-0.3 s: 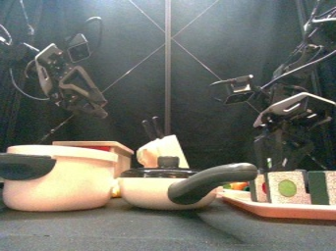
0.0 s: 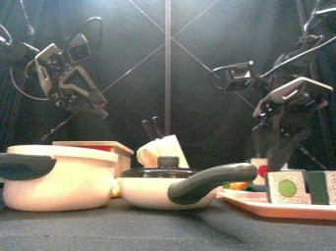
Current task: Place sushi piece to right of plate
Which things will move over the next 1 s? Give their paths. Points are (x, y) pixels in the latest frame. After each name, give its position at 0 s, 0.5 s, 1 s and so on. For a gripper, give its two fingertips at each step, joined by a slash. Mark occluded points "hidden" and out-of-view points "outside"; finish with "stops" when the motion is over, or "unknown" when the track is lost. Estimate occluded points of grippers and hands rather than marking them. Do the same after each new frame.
sushi roll piece with red center: (264, 172) (320, 149) hidden
right gripper: (261, 167)/(273, 169) (319, 145)/(334, 146) outside

